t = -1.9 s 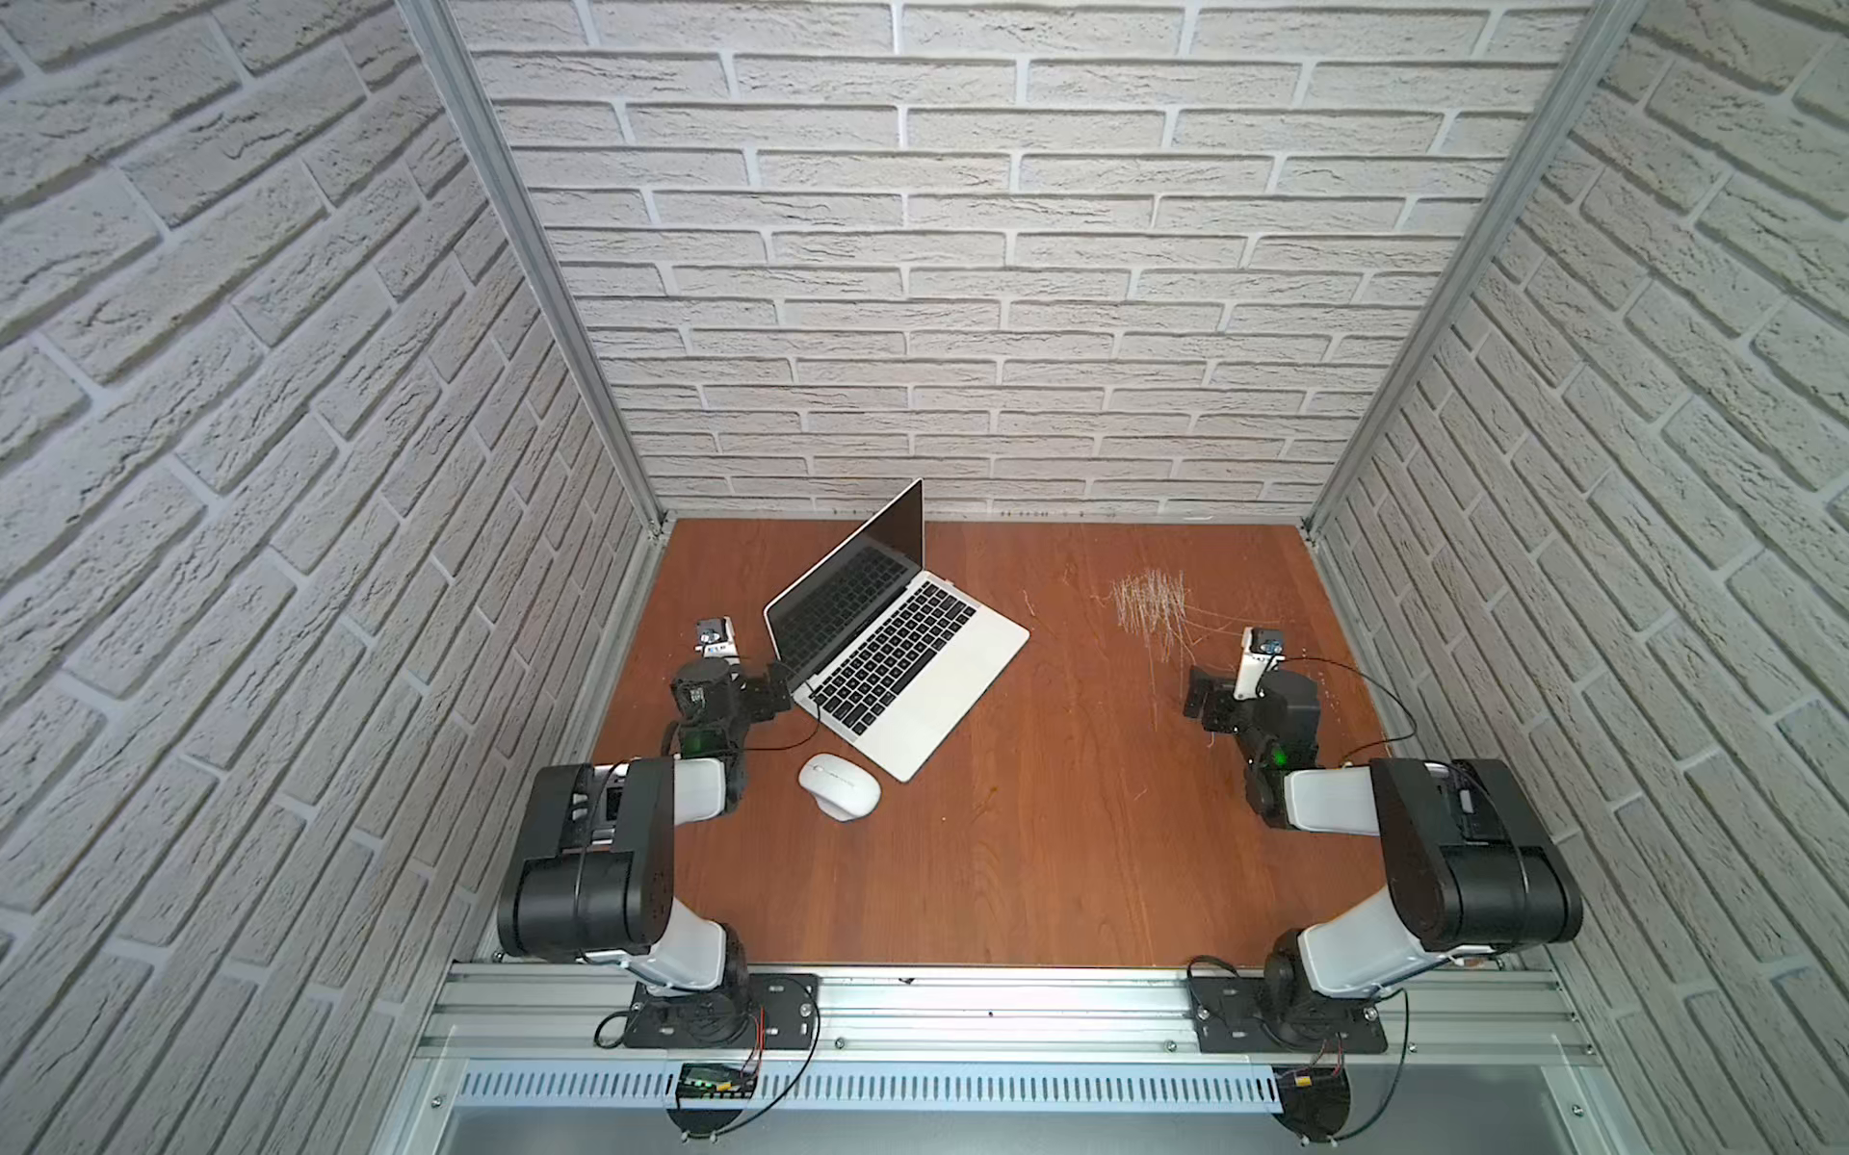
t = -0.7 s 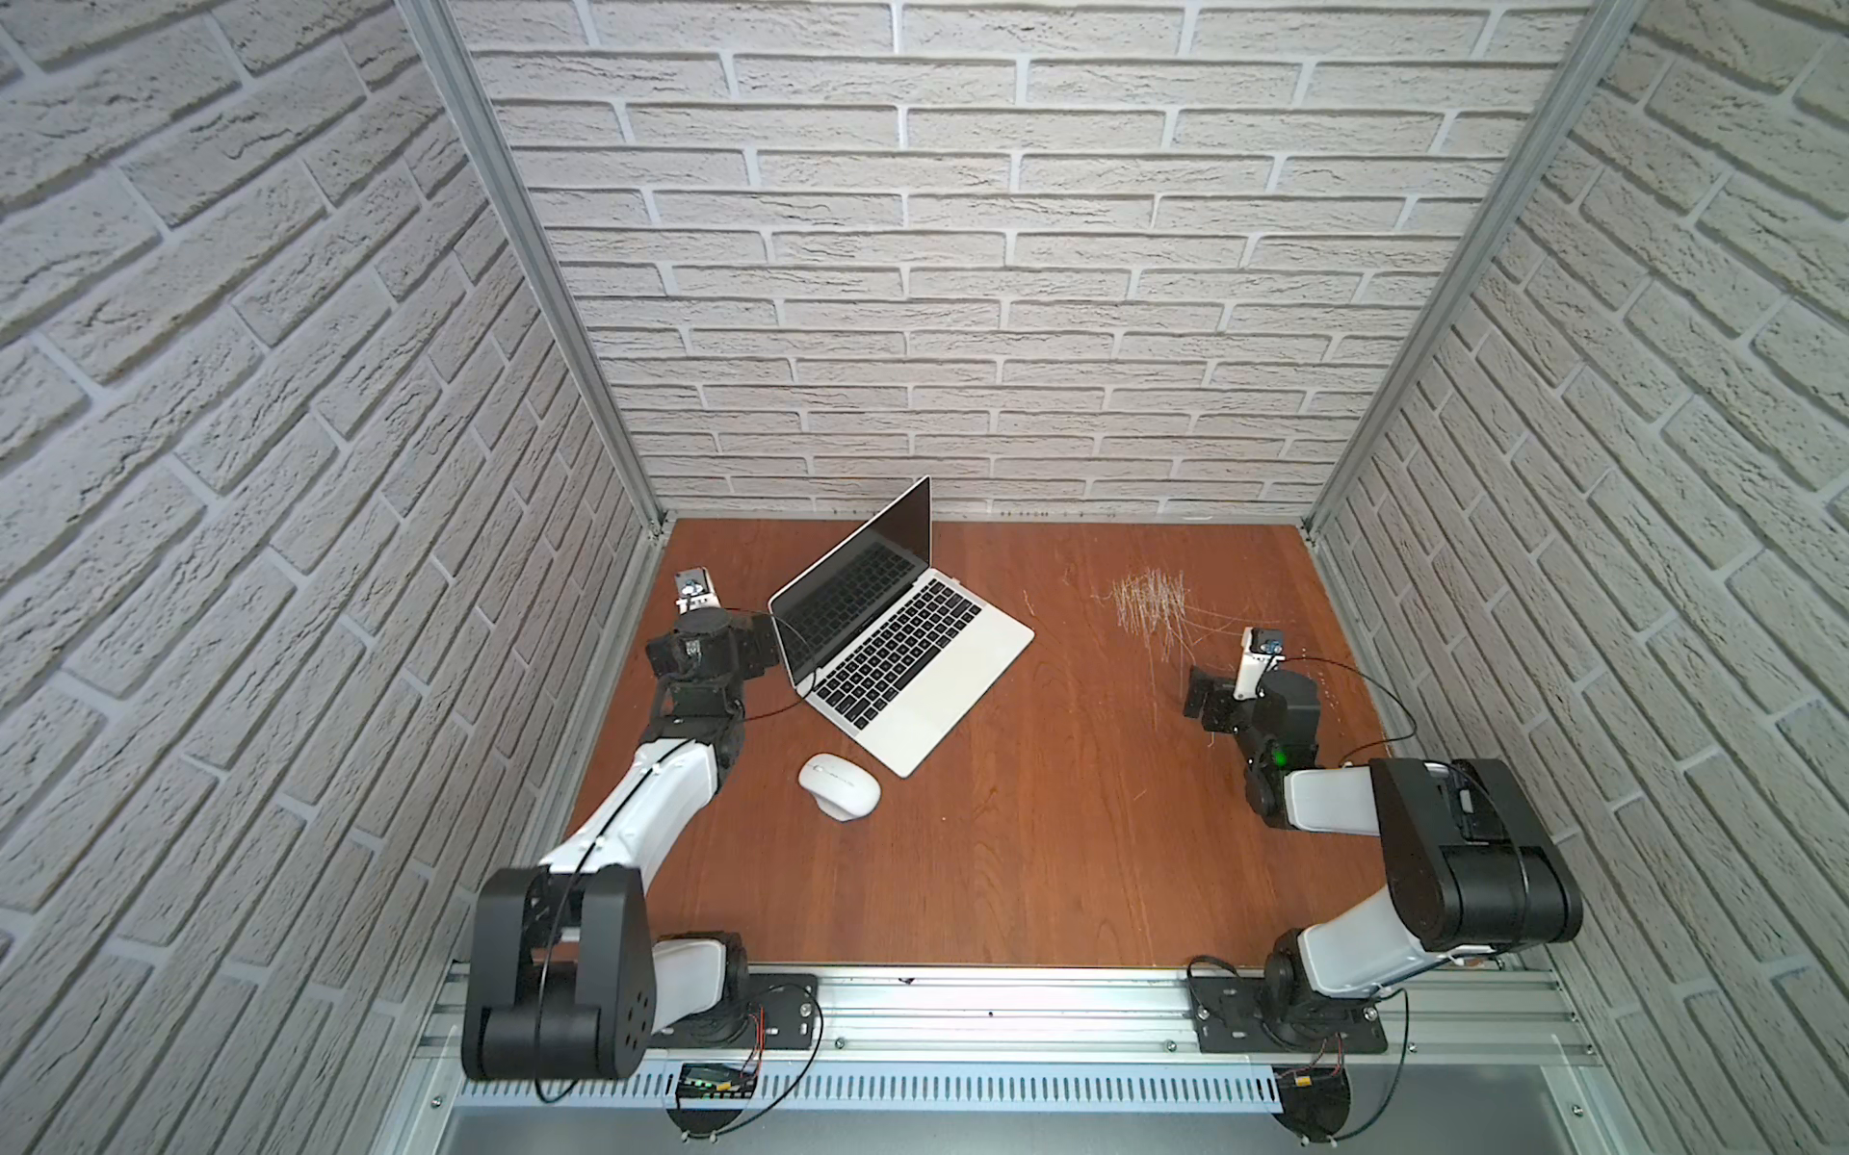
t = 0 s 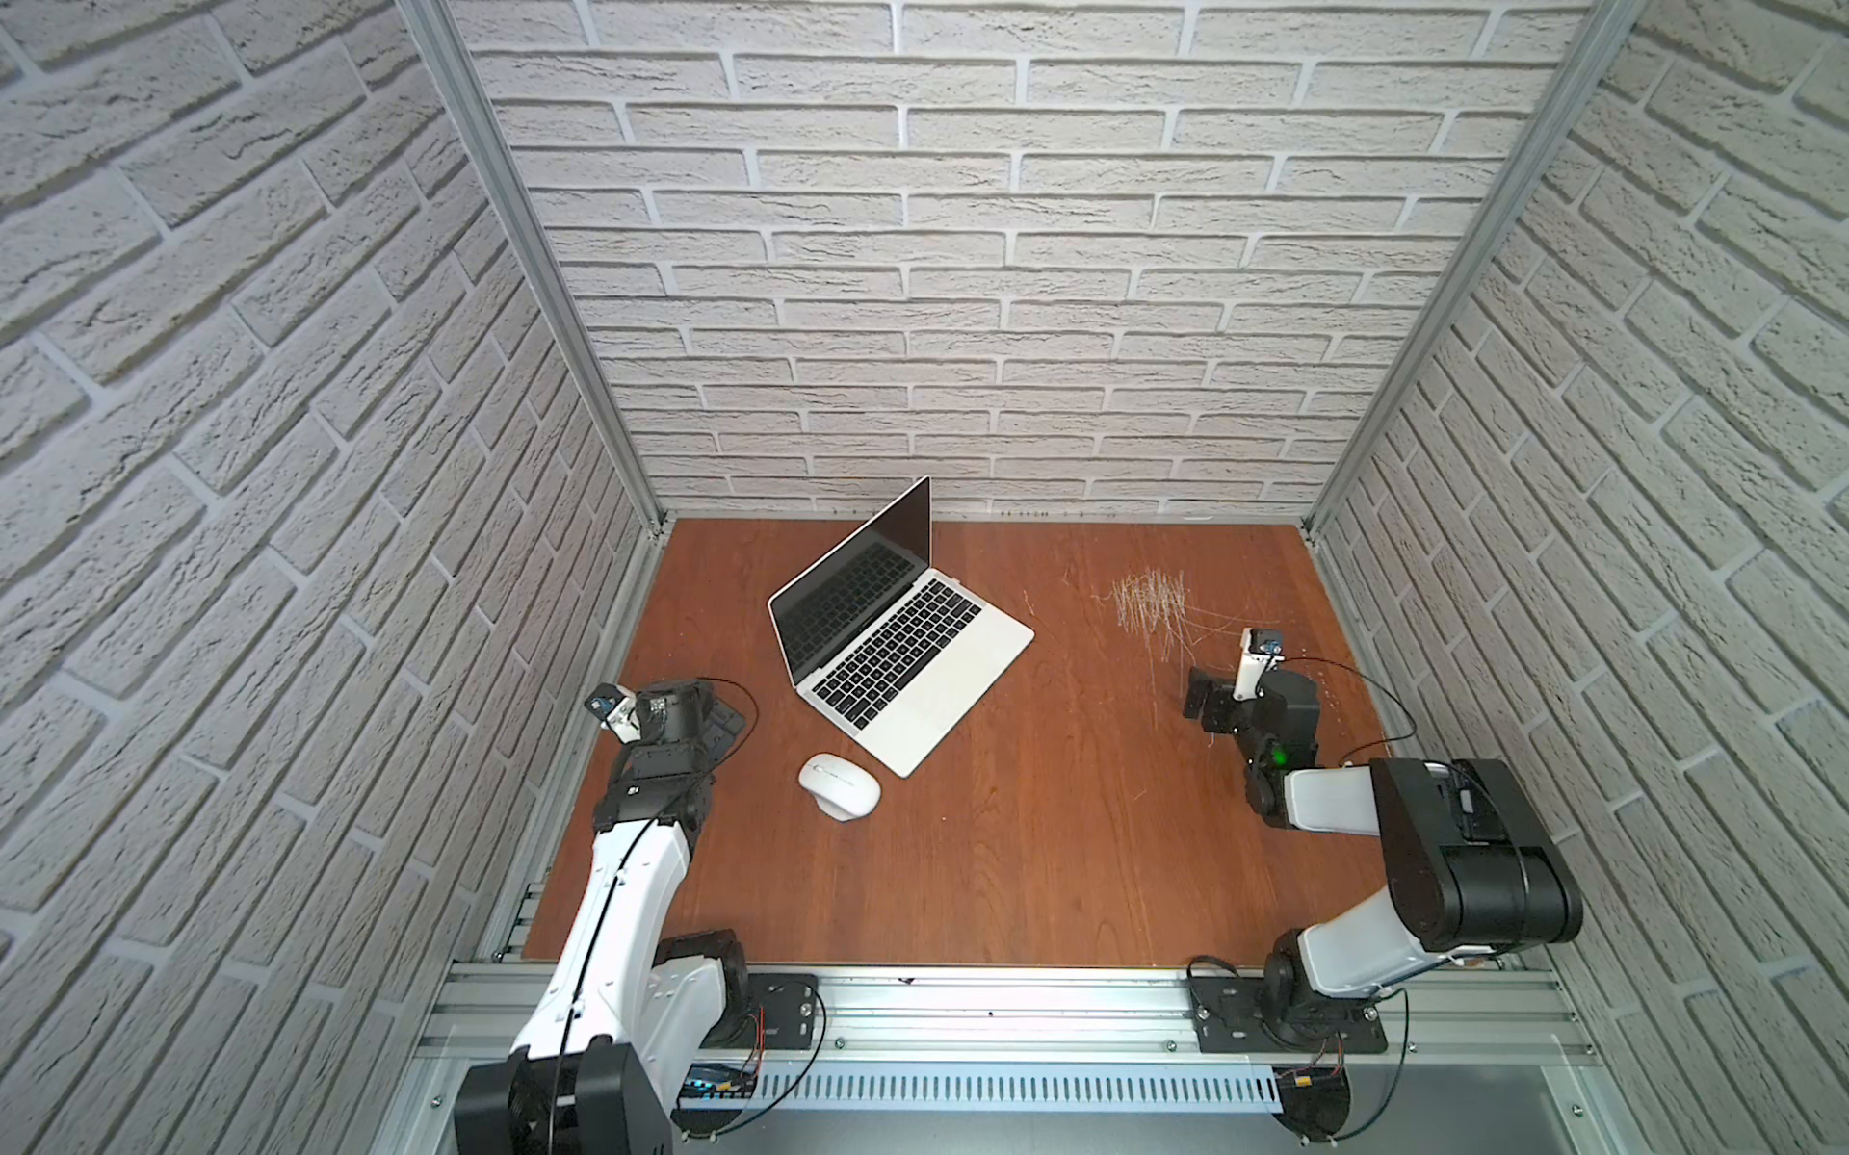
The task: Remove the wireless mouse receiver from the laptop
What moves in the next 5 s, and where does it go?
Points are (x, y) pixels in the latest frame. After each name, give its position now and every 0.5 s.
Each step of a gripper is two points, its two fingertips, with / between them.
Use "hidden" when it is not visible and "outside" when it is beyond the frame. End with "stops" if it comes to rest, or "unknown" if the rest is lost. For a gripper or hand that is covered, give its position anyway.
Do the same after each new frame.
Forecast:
white wireless mouse: (838, 785) (838, 785) (838, 785) (838, 785) (838, 785) (847, 769) (872, 736) (921, 694) (933, 692) (935, 691) (947, 699)
robot's left gripper: (657, 767)/(708, 707) (708, 817)/(756, 752) (785, 774)/(839, 721) (808, 775)/(856, 725) (807, 792)/(851, 747) (814, 789)/(845, 759) (839, 711)/(875, 684) (905, 669)/(941, 649) (917, 669)/(953, 649) (915, 667)/(950, 646) (879, 693)/(938, 656)
robot's right gripper: (1193, 671)/(1258, 678) (1136, 633)/(1190, 637) (1106, 711)/(1159, 705) (1104, 715)/(1156, 709) (1103, 718)/(1153, 712) (1097, 723)/(1145, 717) (1082, 733)/(1125, 727) (993, 784)/(1021, 750) (928, 728)/(962, 701) (924, 702)/(941, 691) (939, 719)/(954, 704)

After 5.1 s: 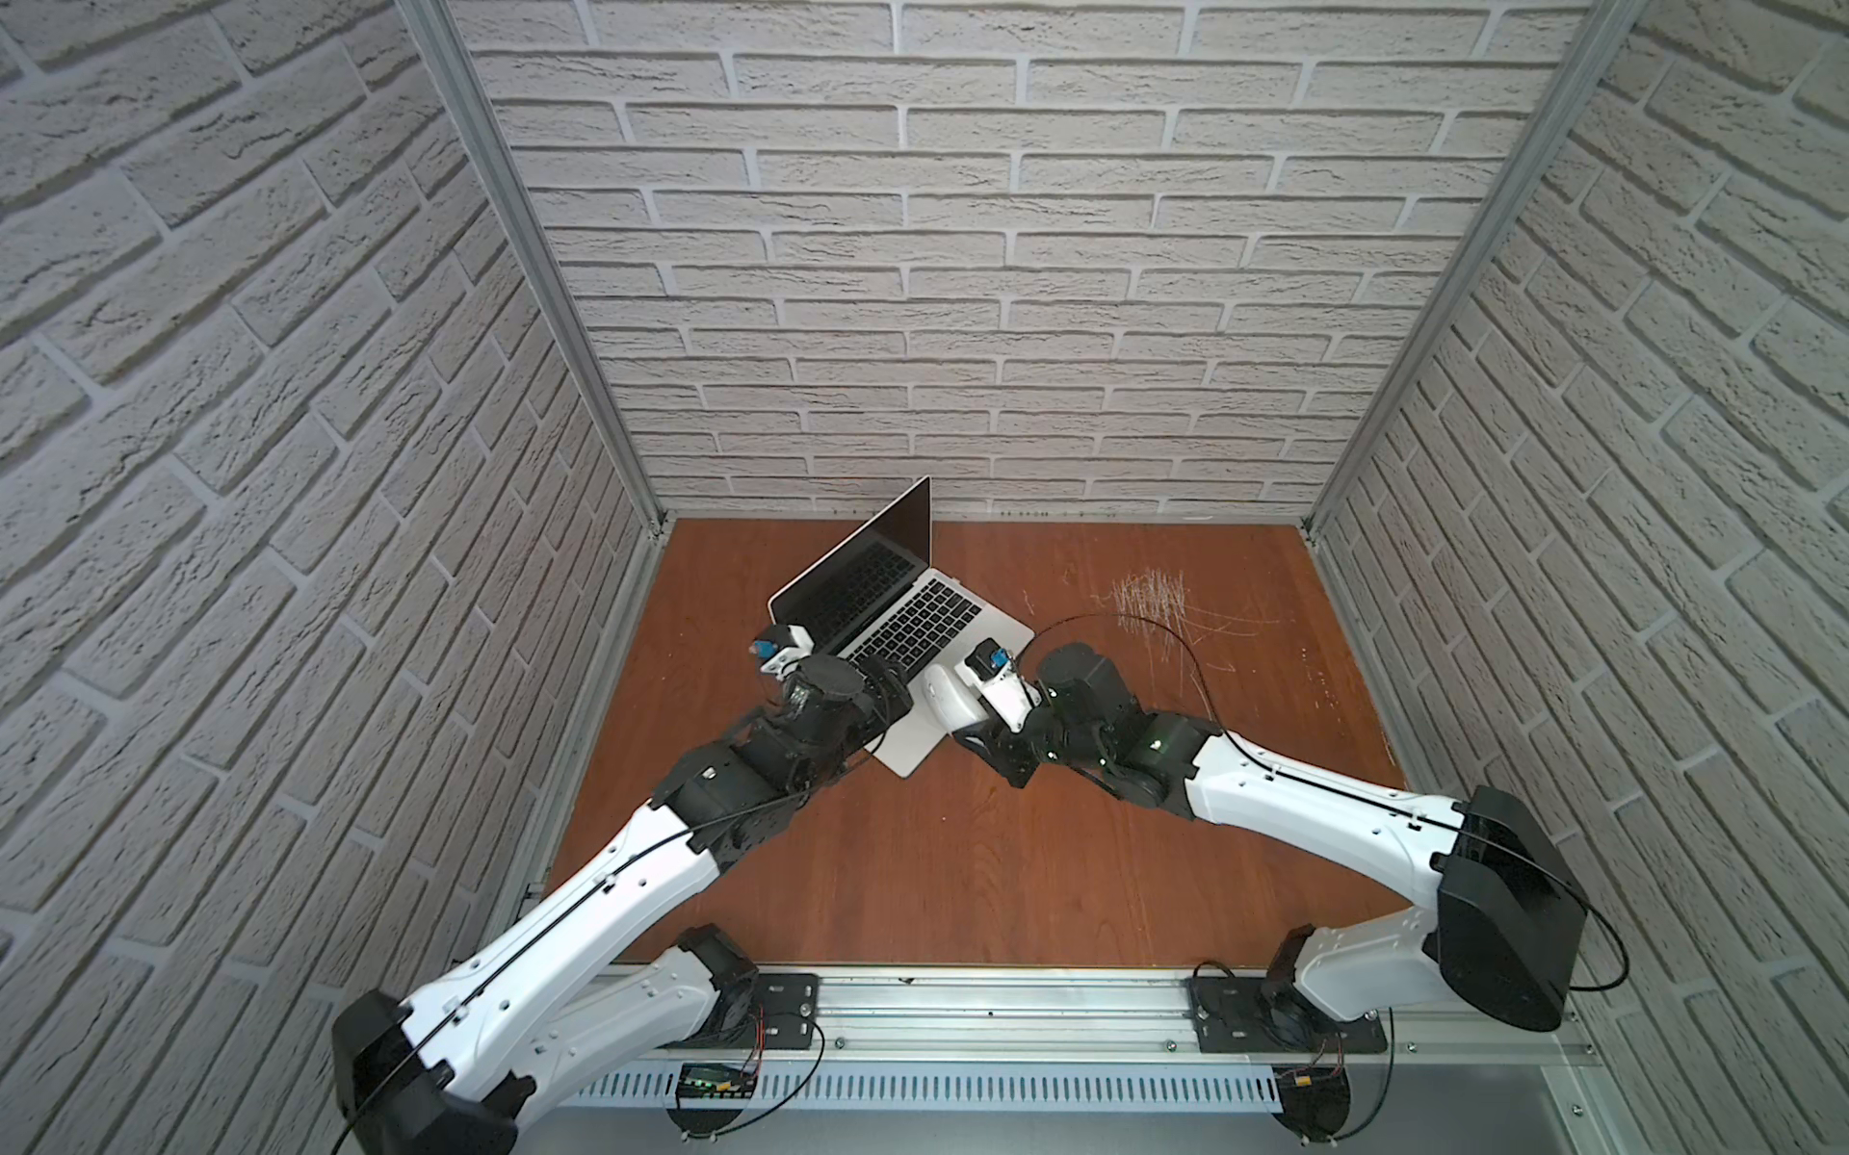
silver laptop: (896, 638) (896, 638) (896, 638) (896, 638) (896, 638) (896, 638) (896, 638) (893, 638) (916, 658) (936, 676) (937, 676)
white wireless mouse: (951, 702) (972, 834) (978, 864) stops
small USB receiver: (956, 583) (956, 583) (956, 583) (956, 583) (956, 583) (956, 583) (956, 583) (959, 583) (1011, 638) hidden (1047, 687)
robot's left gripper: (840, 710)/(898, 667) (749, 792)/(797, 732) (774, 799)/(824, 741) (776, 803)/(826, 745) (777, 808)/(827, 750) (797, 818)/(851, 768) (805, 798)/(857, 755) (810, 777)/(853, 737) (822, 735)/(861, 702) (827, 713)/(869, 686) (804, 747)/(854, 716)
robot's right gripper: (955, 735)/(969, 717) (987, 856)/(988, 829) (997, 877)/(992, 840) (994, 898)/(987, 837) (973, 881)/(977, 808) (992, 635)/(1028, 627) (989, 598)/(1020, 605) (989, 620)/(1019, 626) (1000, 706)/(1036, 709) (1001, 773)/(1040, 770) (1051, 720)/(1090, 710)

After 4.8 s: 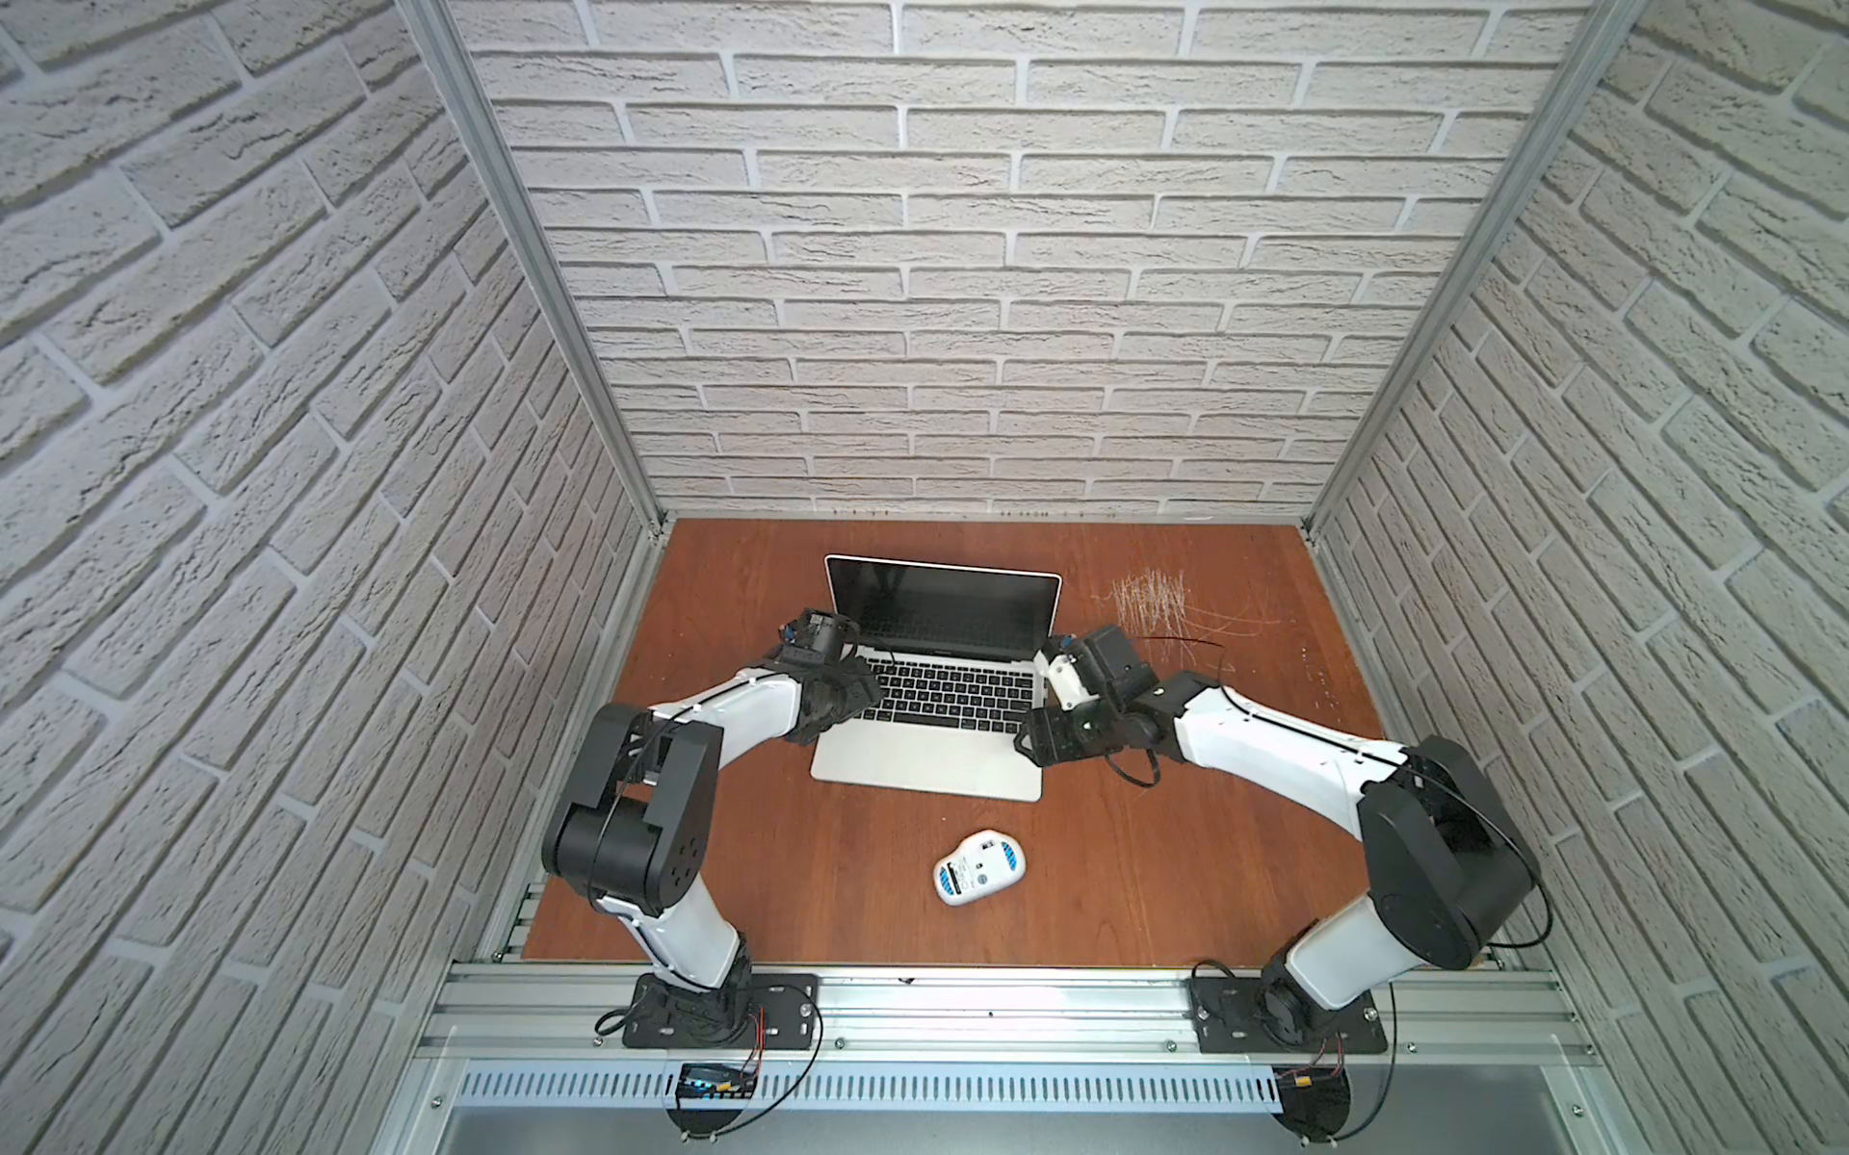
small USB receiver: (1046, 687) (1049, 687) (1049, 687) (1049, 687) (1047, 687) (1044, 689) (1043, 690) (1064, 697) (1090, 715) (1076, 775) (1034, 843)
robot's left gripper: (823, 720)/(872, 690) (794, 775)/(841, 743) (796, 787)/(837, 760) (801, 777)/(839, 754) (803, 774)/(840, 750) (803, 772)/(841, 748) (803, 772)/(841, 748) (796, 761)/(836, 735) (828, 800)/(871, 776) (877, 867)/(926, 845) (905, 871)/(952, 851)
robot's right gripper: (1018, 743)/(1059, 736) (1049, 716)/(1076, 689) (1058, 739)/(1061, 708) (1058, 711)/(1059, 685) (1050, 714)/(1049, 691) (1044, 702)/(1043, 695) (1044, 702)/(1044, 694) (1067, 703)/(1068, 695) (1097, 707)/(1102, 701) (1082, 773)/(1090, 768) (1036, 846)/(1043, 840)

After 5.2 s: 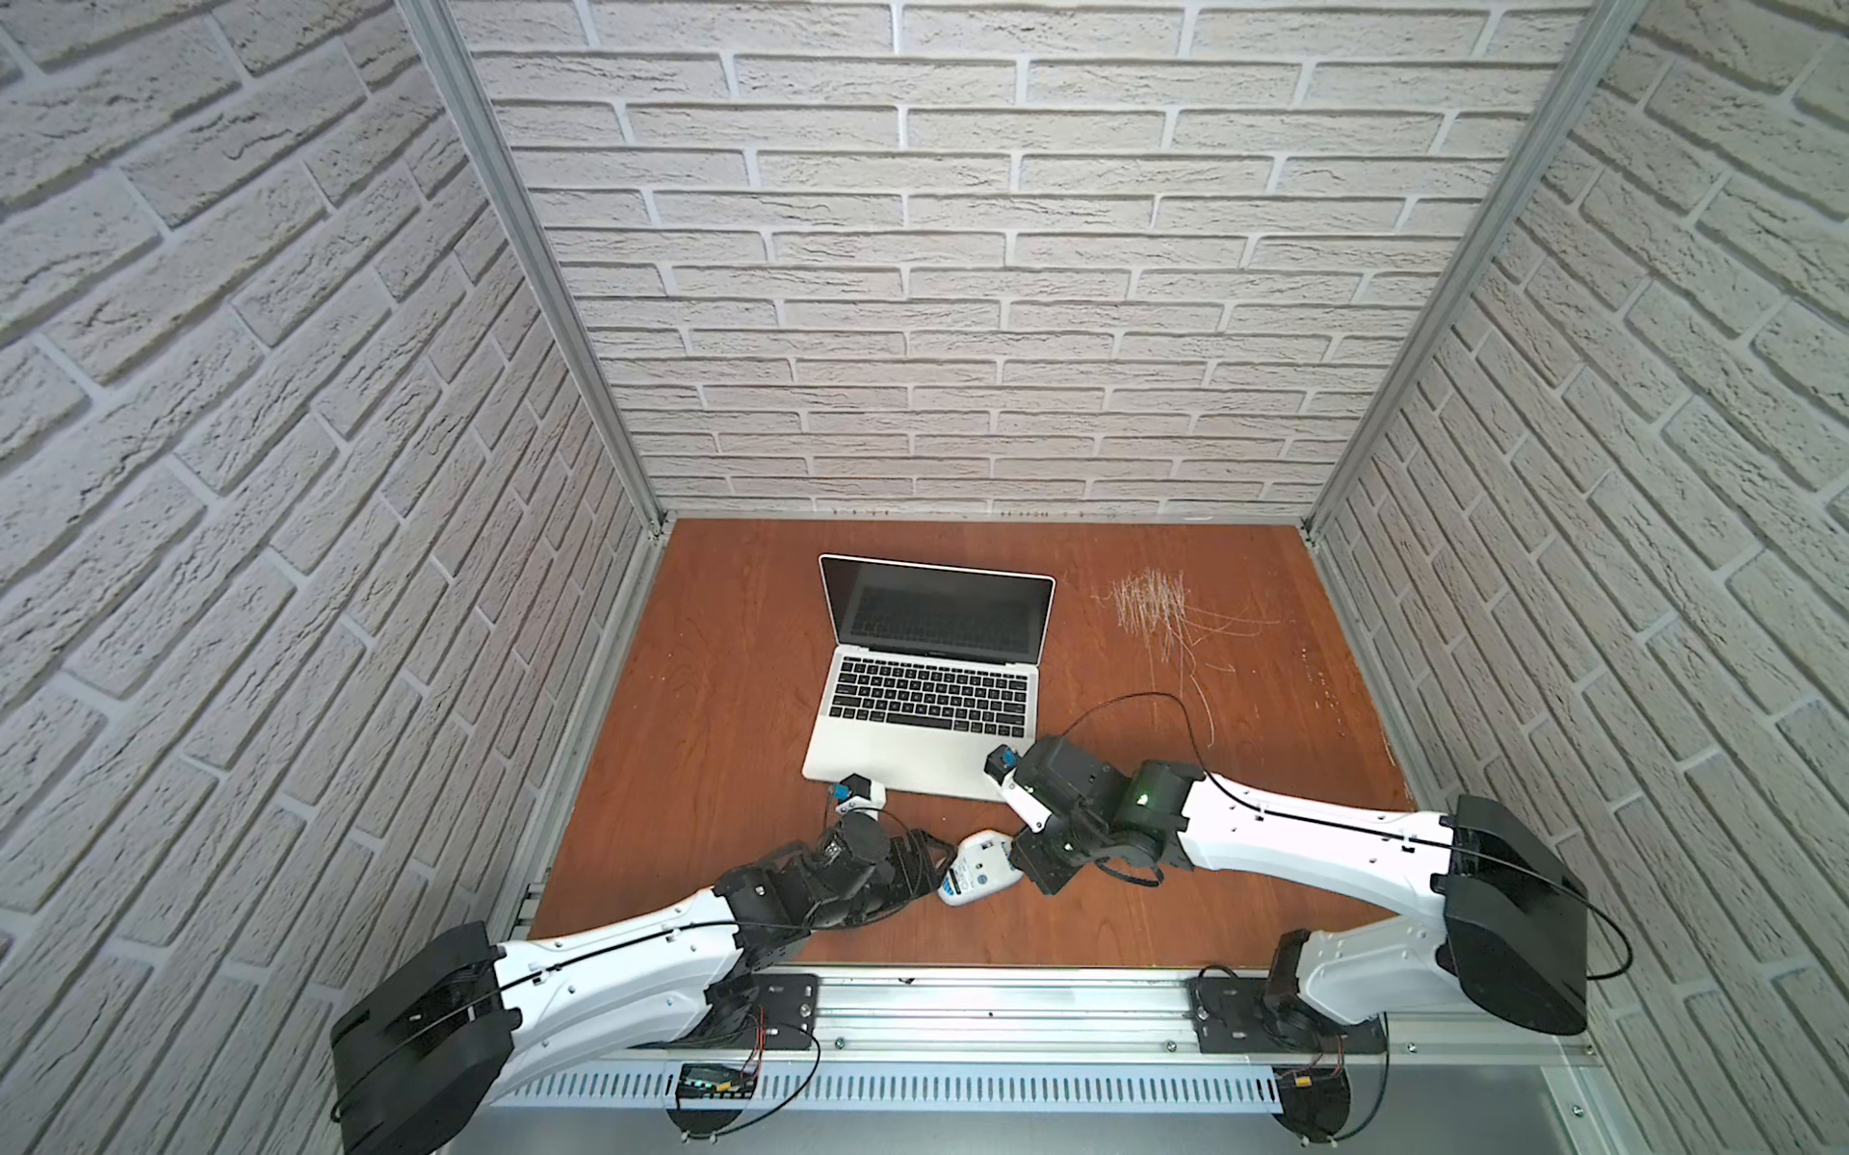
robot's left gripper: (909, 872)/(953, 852) (928, 875)/(968, 858) (952, 870)/(987, 856) (954, 864)/(979, 854) (949, 875)/(982, 861) (951, 876)/(972, 866) (930, 852)/(955, 841) (921, 846)/(947, 836) (924, 893)/(933, 890) (930, 875)/(942, 871) (926, 850)/(956, 841)

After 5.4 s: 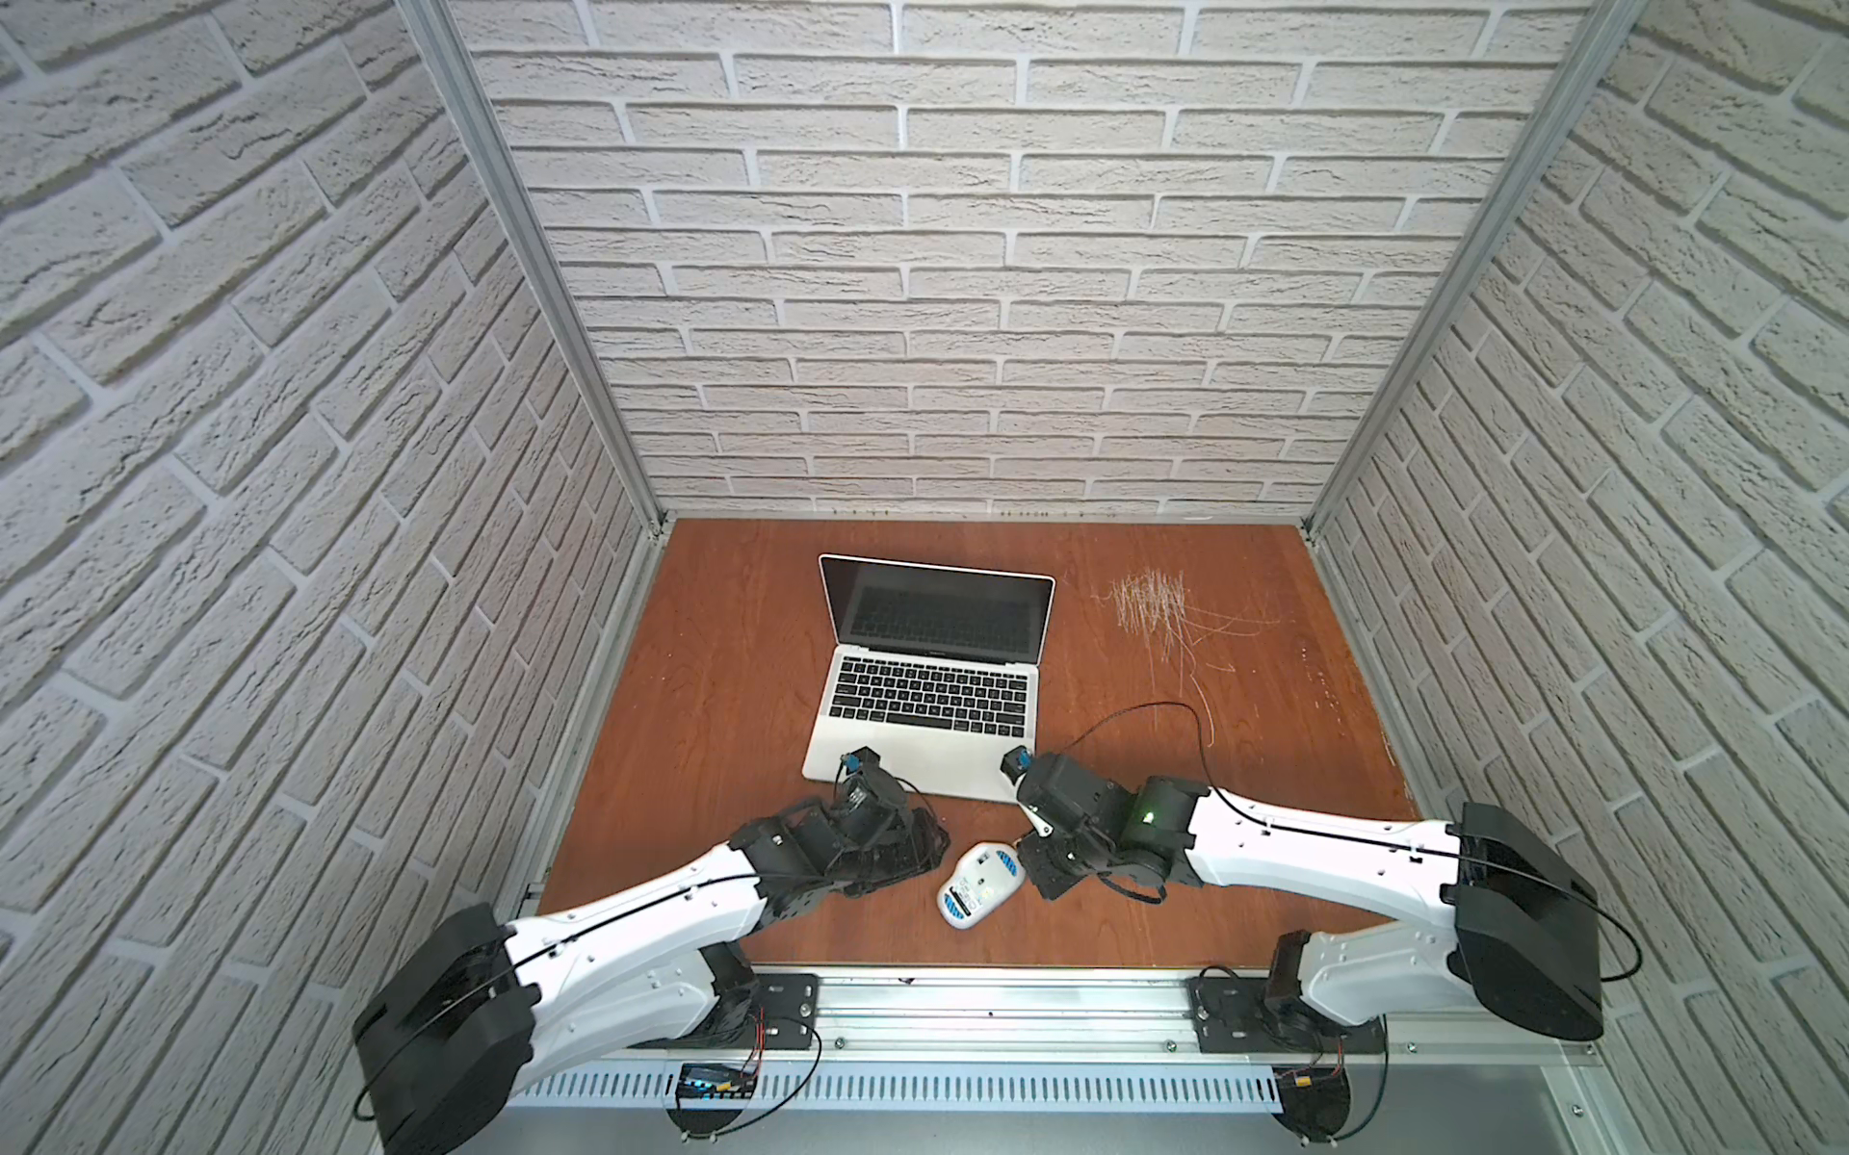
white wireless mouse: (979, 884) (981, 884) (982, 884) (982, 884) (982, 890) (982, 892) (982, 884) (976, 865) (969, 846) (997, 830) (991, 842)
robot's left gripper: (905, 857)/(948, 841) (902, 910)/(945, 891) (923, 900)/(962, 880) (932, 898)/(970, 879) (937, 908)/(968, 895) (952, 903)/(977, 893) (956, 889)/(973, 881) (925, 857)/(940, 847) (939, 850)/(954, 842) (973, 824)/(990, 825) (969, 831)/(987, 840)

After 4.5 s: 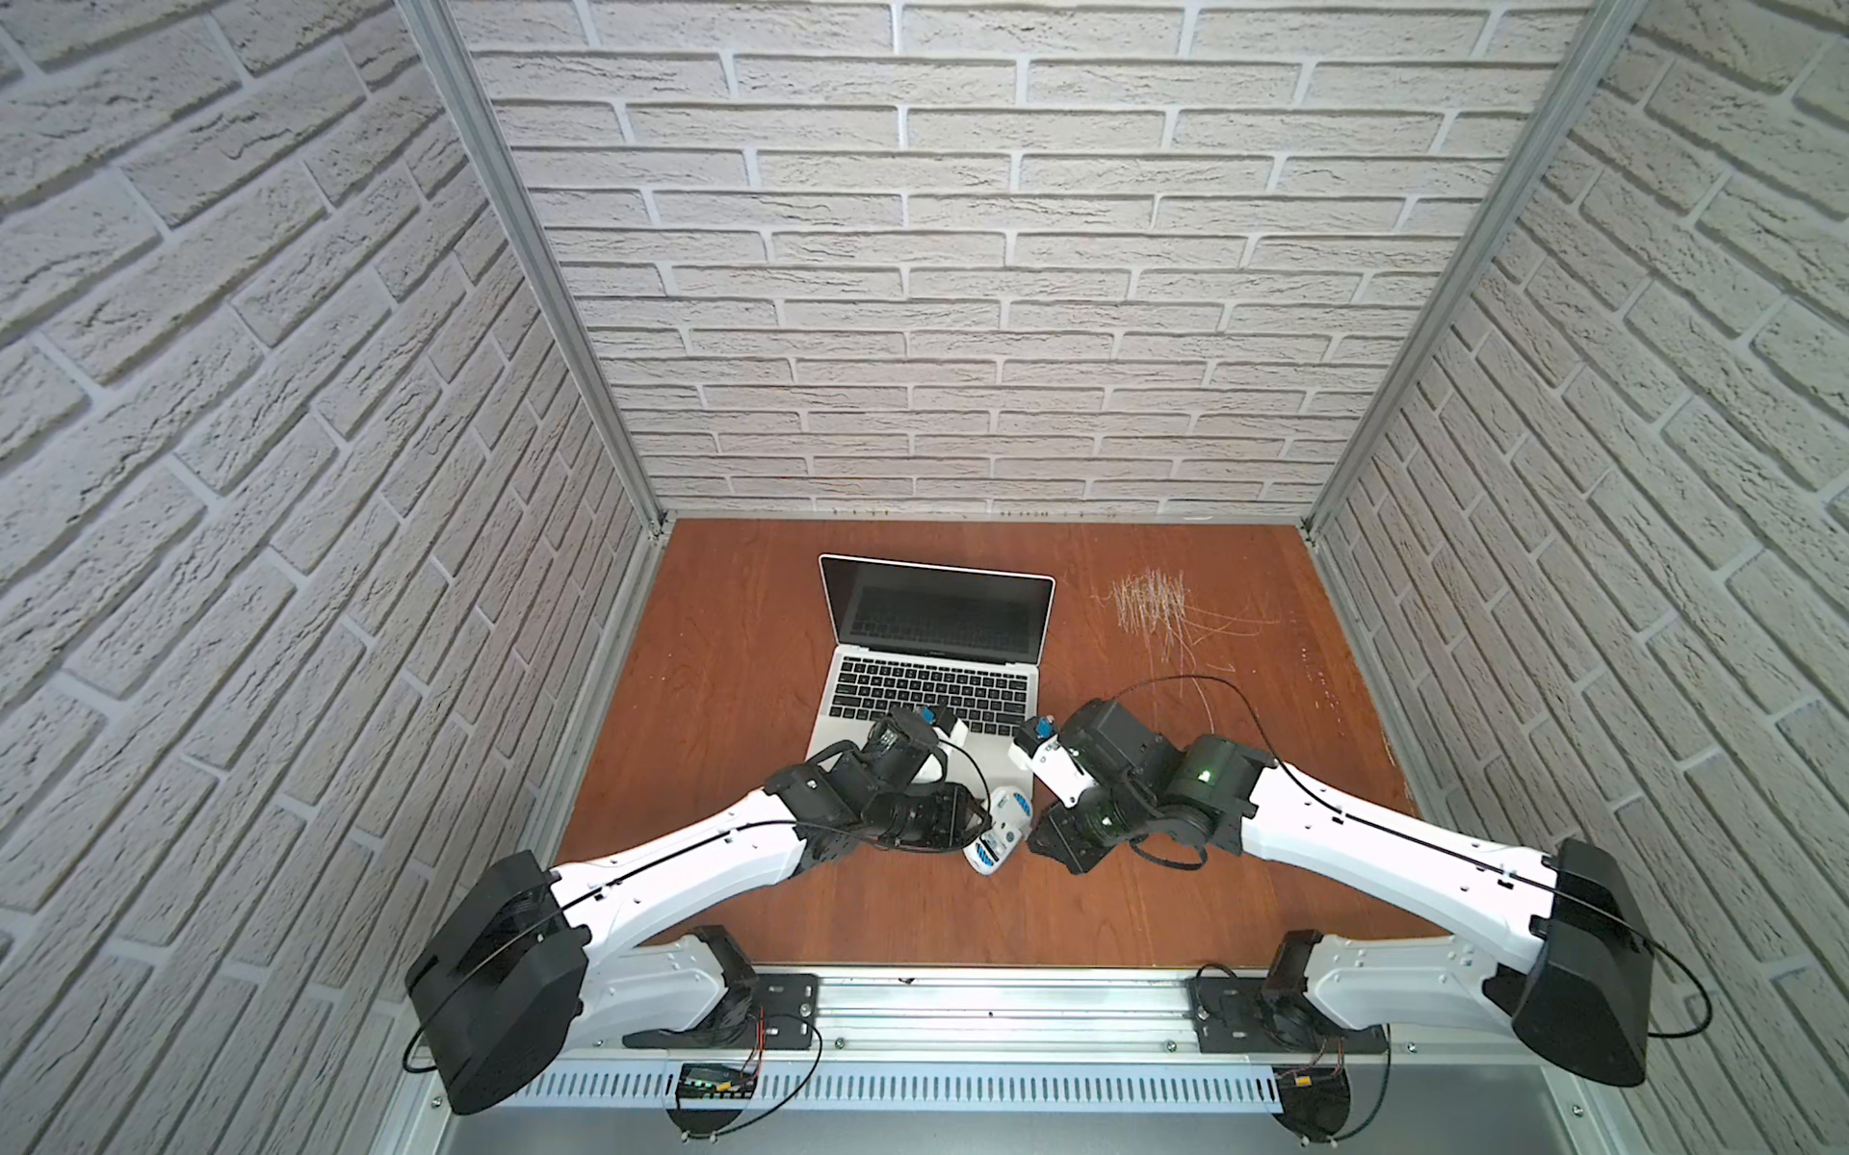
white wireless mouse: (1000, 829) (991, 843) (988, 846) (987, 847) (985, 849) (983, 849) (981, 849) (977, 852) stops
robot's left gripper: (973, 823)/(990, 824) (968, 833)/(986, 842) (966, 833)/(983, 845) (965, 837)/(982, 849) (965, 836)/(982, 849) (962, 841)/(979, 854) (961, 841)/(978, 853) (953, 834)/(979, 852) (935, 816)/(980, 844) (891, 865)/(927, 865) (910, 884)/(927, 884)

